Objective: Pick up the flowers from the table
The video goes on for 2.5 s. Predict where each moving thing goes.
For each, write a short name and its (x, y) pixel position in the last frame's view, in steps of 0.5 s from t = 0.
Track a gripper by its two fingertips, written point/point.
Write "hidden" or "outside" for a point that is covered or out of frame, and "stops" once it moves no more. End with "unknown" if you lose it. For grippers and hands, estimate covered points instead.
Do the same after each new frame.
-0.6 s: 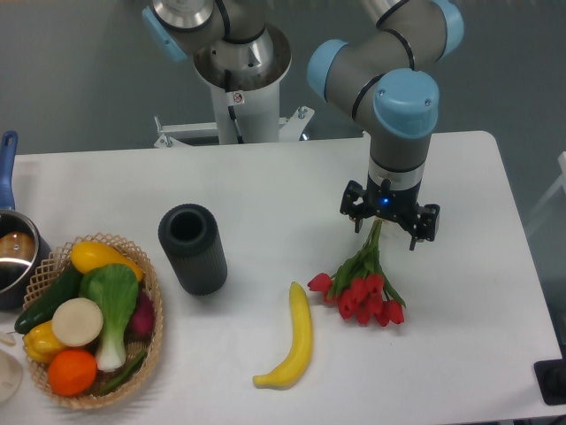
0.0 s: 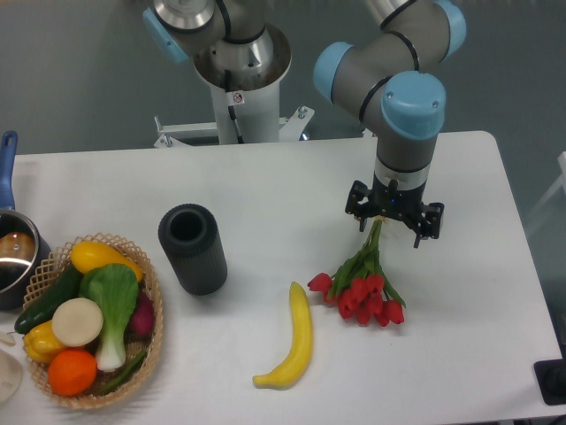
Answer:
bunch of red tulips: (362, 282) (362, 282) (362, 283) (365, 284) (378, 282) (406, 265)
gripper: (415, 242)/(365, 227) (417, 248)/(370, 234) (413, 274)/(368, 258) (376, 270)/(376, 270) (384, 262)/(384, 262) (416, 239)/(416, 239)

